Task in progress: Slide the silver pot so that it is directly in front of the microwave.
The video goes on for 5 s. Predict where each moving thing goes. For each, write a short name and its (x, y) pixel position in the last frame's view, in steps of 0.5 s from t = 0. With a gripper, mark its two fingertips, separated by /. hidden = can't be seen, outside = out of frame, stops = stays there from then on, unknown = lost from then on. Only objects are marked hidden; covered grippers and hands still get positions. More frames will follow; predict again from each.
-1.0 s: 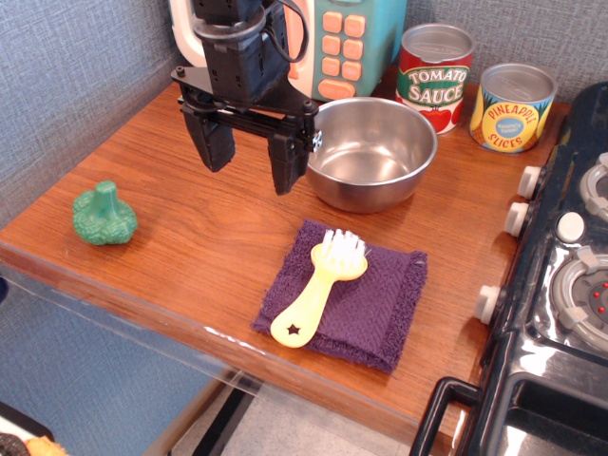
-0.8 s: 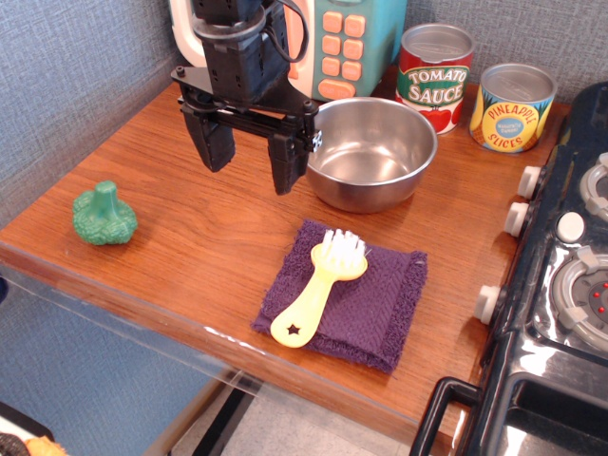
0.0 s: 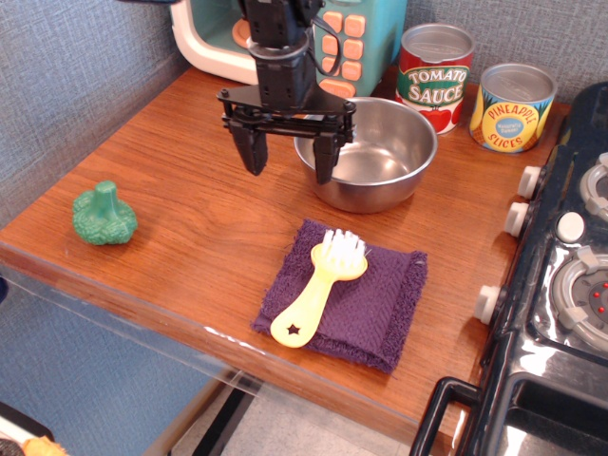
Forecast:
silver pot: (366, 155) (363, 156) (358, 158) (369, 169) (383, 134) (264, 56) (147, 62) (159, 104) (187, 106) stops
black robot gripper: (257, 174)/(322, 182) (268, 181)/(330, 179) (268, 199)/(320, 189) (291, 191)/(310, 189) (300, 153)/(318, 152) (187, 79)/(204, 73) (81, 89)/(98, 81) (99, 127)/(114, 119) (131, 129)/(145, 121) (123, 108)/(155, 106) (99, 26)/(161, 31)

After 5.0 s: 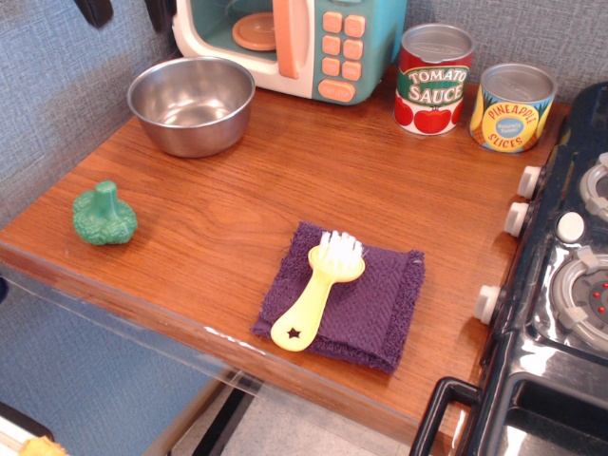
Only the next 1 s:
black robot gripper: (99, 26)/(161, 31) (104, 102)/(165, 122) (111, 142)/(175, 170)

